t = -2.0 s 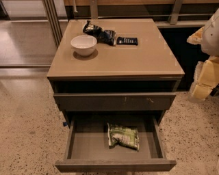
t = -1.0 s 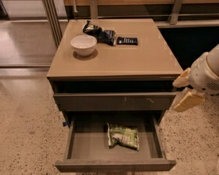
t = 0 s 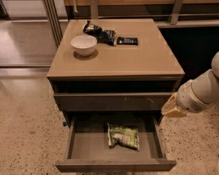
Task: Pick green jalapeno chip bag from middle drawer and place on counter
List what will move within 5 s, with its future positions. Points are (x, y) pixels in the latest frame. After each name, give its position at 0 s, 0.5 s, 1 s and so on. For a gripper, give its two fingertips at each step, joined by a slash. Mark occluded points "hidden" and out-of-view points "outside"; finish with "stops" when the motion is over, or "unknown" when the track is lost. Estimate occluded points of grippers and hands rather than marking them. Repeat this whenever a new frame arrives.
robot gripper with yellow fingers: (162, 110)/(163, 115) (153, 119)/(155, 123) (144, 125)/(145, 129) (134, 129)/(135, 134) (130, 132)/(131, 137) (129, 134)/(130, 138) (128, 136)/(129, 140) (129, 132)/(128, 145) (129, 128)/(126, 150) (127, 128)/(124, 148) (125, 132)/(123, 146)

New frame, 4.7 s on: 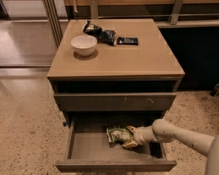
green jalapeno chip bag: (121, 135) (120, 139) (119, 139) (118, 135) (116, 129) (112, 126) (99, 112) (88, 97) (91, 91) (103, 83) (119, 71)
robot gripper with yellow fingers: (126, 127)/(123, 146) (124, 134)/(123, 146) (123, 134)/(121, 145) (122, 130)/(120, 141) (120, 123)/(118, 135) (117, 120)/(115, 132) (106, 105)/(103, 118) (97, 89)/(93, 104) (100, 82)/(96, 98) (111, 73)/(107, 90) (127, 62)/(122, 78)

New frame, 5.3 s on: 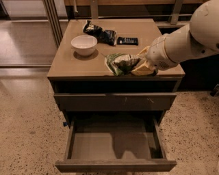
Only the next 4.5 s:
green jalapeno chip bag: (129, 65) (134, 62) (135, 60) (138, 57) (139, 51) (136, 50) (133, 51) (132, 53) stops
robot gripper with yellow fingers: (136, 56)/(131, 72) (141, 54)/(136, 69) (142, 52)/(137, 67) (144, 51)/(139, 65) (145, 46)/(140, 59) (142, 46)/(137, 58) (139, 47)/(134, 58) (138, 48)/(132, 60) stops

